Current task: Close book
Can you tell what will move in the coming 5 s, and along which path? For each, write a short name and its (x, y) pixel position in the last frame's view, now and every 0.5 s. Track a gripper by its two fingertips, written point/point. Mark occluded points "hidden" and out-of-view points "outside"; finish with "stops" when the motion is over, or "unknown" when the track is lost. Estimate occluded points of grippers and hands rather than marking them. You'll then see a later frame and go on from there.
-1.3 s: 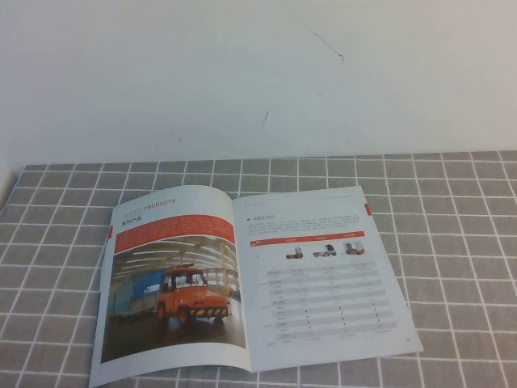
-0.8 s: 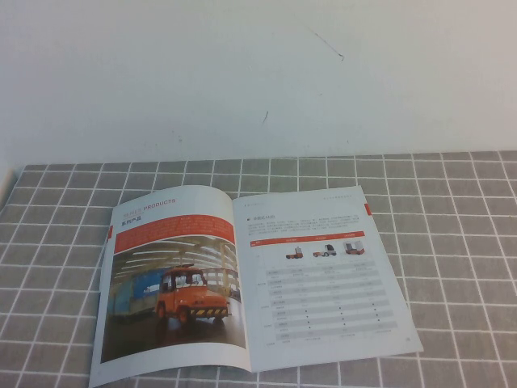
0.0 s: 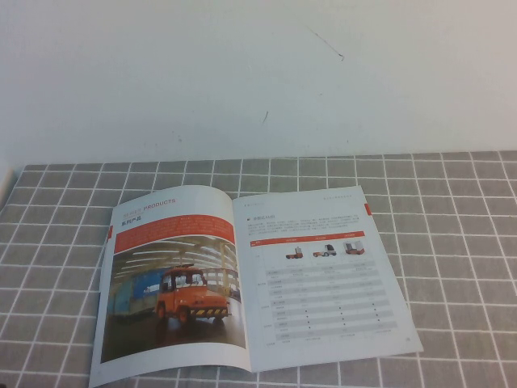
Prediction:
left gripper: outside outside outside outside outside (39, 280)/(52, 323) (82, 279)/(88, 307) (125, 278)/(125, 291) (127, 289)/(127, 299) (124, 293)/(123, 303) (133, 286)/(133, 295)

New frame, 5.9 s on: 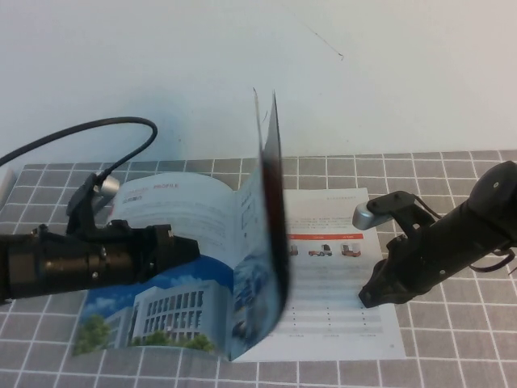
printed brochure book: (241, 267) (234, 264) (236, 268) (249, 263) (285, 261) (312, 273) (317, 278) stops
left gripper: (197, 245)/(199, 254) (114, 237)/(114, 247) (101, 242)/(101, 251) (121, 249)/(122, 258) (189, 236)/(190, 246) (251, 252)/(251, 263) (219, 241)/(216, 268) (170, 230)/(162, 282) outside outside outside
right gripper: (360, 297)/(367, 306) (360, 297)/(367, 306) (361, 301)/(368, 311) (361, 302)/(368, 312) (372, 284)/(383, 297) (381, 235)/(400, 252) (360, 237)/(376, 252) (390, 225)/(400, 248) (456, 128)/(469, 171) outside outside

